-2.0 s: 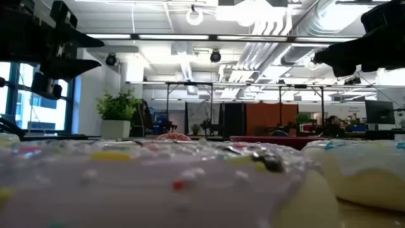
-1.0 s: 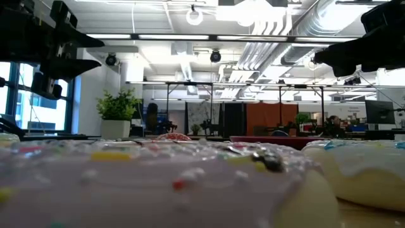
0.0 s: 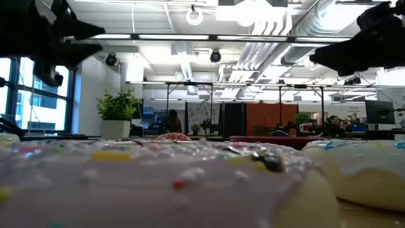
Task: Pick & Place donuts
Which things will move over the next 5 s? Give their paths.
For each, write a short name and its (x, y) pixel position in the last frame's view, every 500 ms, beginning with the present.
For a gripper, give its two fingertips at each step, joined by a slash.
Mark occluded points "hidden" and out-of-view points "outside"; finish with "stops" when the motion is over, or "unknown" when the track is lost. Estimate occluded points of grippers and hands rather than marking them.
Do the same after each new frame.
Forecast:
white-iced donut with blue sprinkles: (383, 175) (383, 175) (383, 175) (383, 175) (383, 175) (382, 175) (381, 176) (372, 177) (370, 169) (366, 172) (368, 177)
robot's left gripper: (103, 30)/(100, 44) outside (102, 6)/outside (122, 14)/(107, 4) (116, 29)/(90, 21) (105, 22)/(73, 13) (102, 23)/(69, 16) (102, 23)/(69, 17) (103, 23)/(70, 17) (103, 27)/(70, 22) (101, 28)/(68, 23)
robot's right gripper: (315, 53)/(310, 58) (325, 2)/(317, 22) (307, 8)/(302, 28) (345, 35)/(359, 66) outside outside (381, 159)/outside outside (378, 149)/outside (384, 172)/outside (385, 155)/outside

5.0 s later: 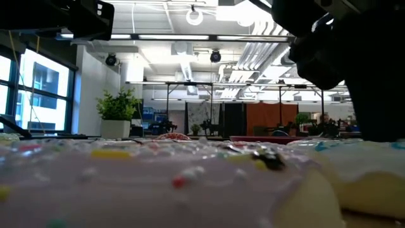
white-iced donut with blue sprinkles: (368, 177) (323, 163) (292, 88) (293, 108) (294, 129) (297, 134) (300, 139) (300, 139) (300, 139) hidden hidden
pale pink donut with sprinkles: (155, 193) (155, 193) (155, 193) (155, 193) (155, 193) (155, 193) (155, 193) (155, 193) (162, 192) (179, 189) (184, 138)
robot's left gripper: (101, 28)/(68, 23) (99, 26)/(64, 21) (98, 27)/(64, 21) (106, 22)/(74, 16) (114, 26)/(88, 21) (114, 27)/(88, 22) (108, 22)/(78, 16) (80, 16)/(35, 6) outside outside outside
robot's right gripper: (385, 155)/outside (328, 139)/(343, 148) (311, 80)/(312, 80) (303, 105)/(304, 105) (303, 125)/(309, 128) (308, 127)/(324, 133) (273, 65)/(285, 83) (231, 81)/(261, 117) (205, 164)/(252, 188) (202, 149)/(254, 182) outside

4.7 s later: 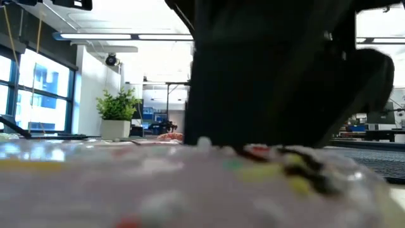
white-iced donut with blue sprinkles: hidden hidden (300, 139) (300, 139) (299, 139) (300, 139) (302, 139) (307, 139) stops
pale pink donut with sprinkles: (177, 198) (189, 99) (218, 53) (255, 87) (265, 118) (268, 130) (274, 131) (282, 133) stops
red plate: hidden hidden (278, 144) (278, 144) (278, 144) (279, 144) (282, 144) (286, 145) stops
robot's left gripper: outside outside outside outside (104, 9)/(85, 7) (107, 12)/(90, 9) (106, 13)/(89, 10) (105, 12)/(88, 9) (105, 12)/(88, 9) (106, 13)/(90, 10) (97, 28)/(76, 26)
robot's right gripper: (224, 183)/(266, 202) (210, 212)/(213, 214) (270, 44)/(271, 44) (252, 96)/(252, 96) (272, 120)/(272, 121) (275, 132)/(277, 132) (279, 134)/(288, 136) (284, 126)/(293, 127) (287, 128)/(296, 129) (283, 119)/(301, 122) (230, 84)/(244, 105)

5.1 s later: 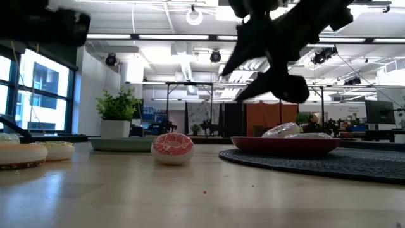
mint-iced donut: (3, 143) (3, 143) (3, 143) (3, 143) (15, 119) (50, 90) (157, 62) (204, 50) (208, 49) (218, 59) (244, 86)
chocolate-iced donut with sprinkles: (13, 156) (13, 156) (13, 156) (13, 156) (17, 157) (22, 157) stops
robot's left gripper: (77, 46)/(49, 44) (26, 76)/(5, 75) (31, 113)/outside outside outside (66, 80)/(65, 80) (157, 63)/(157, 63) (197, 54)/(197, 54) (201, 51)/(201, 51) (204, 52)/(200, 51) (188, 57)/(173, 56)
robot's right gripper: (222, 76)/(236, 99) (225, 53)/(238, 78) (216, 32)/(228, 52) (217, 40)/(229, 57) (218, 46)/(231, 61) (226, 39)/(242, 59) (212, 30)/(230, 54) (208, 31)/(230, 61) (208, 33)/(224, 55) (213, 45)/(216, 49) (260, 79)/(262, 80)

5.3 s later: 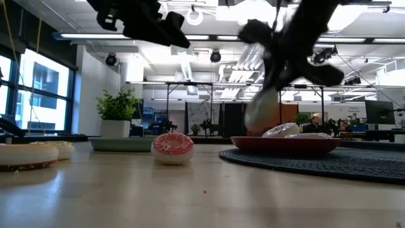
white-iced donut with blue sprinkles: (308, 139) (304, 139) (300, 139) (297, 139) (297, 139) (297, 139) (286, 139) (278, 139) stops
pale pink donut with sprinkles: (281, 133) (279, 133) (278, 133) (276, 132) (276, 132) (276, 132) (274, 132) stops
mint-iced donut: (261, 110) (258, 116) (254, 123) (253, 128) (259, 131) (261, 132) (248, 132) (239, 132) stops
red plate: (286, 145) (282, 145) (278, 145) (275, 146) (275, 146) (275, 146) (266, 146) (259, 146) stops
robot's left gripper: (186, 46)/(169, 45) (163, 64)/(142, 65) (169, 62)/(150, 65) (172, 61)/(154, 64) (170, 62)/(153, 65) (171, 62)/(153, 65) (170, 62)/(152, 65) (148, 76)/(125, 77) (87, 54)/(55, 57) (54, 45)/(15, 51) (47, 48)/(4, 51)
robot's right gripper: (263, 101)/(264, 102) (253, 119)/(255, 121) (247, 114)/(252, 119) (249, 120)/(259, 127) (263, 119)/(278, 127) (286, 111)/(299, 114) (263, 124)/(276, 129) (254, 109)/(266, 115) (227, 48)/(238, 67) (195, 79)/(212, 106) (196, 57)/(213, 81)

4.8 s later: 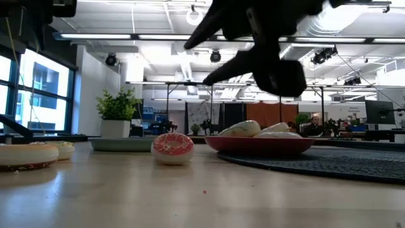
pale pink donut with sprinkles: (272, 132) (272, 132) (272, 132) (274, 123) (275, 126) (276, 133) stops
small red-iced donut: (173, 149) (173, 149) (173, 149) (169, 149) (167, 130) (155, 77) (150, 117) (153, 136) hidden hidden hidden
robot's left gripper: (41, 49)/outside (44, 58)/outside (32, 63)/outside (39, 68)/outside (43, 71)/(0, 73) (56, 65)/(20, 68) (79, 27)/(53, 27) (83, 27)/(61, 28) (82, 29)/(60, 31) (79, 29)/(55, 30) (77, 29)/(53, 30)
robot's right gripper: (188, 50)/(205, 81) (186, 97)/(206, 115) (179, 133)/(198, 145) (169, 137)/(184, 149) (171, 136)/(176, 140) (158, 80)/(159, 80) (153, 117)/(154, 119) (152, 133)/(158, 137) (160, 113)/(173, 120) (174, 129)/(187, 137) (174, 155)/(186, 157)

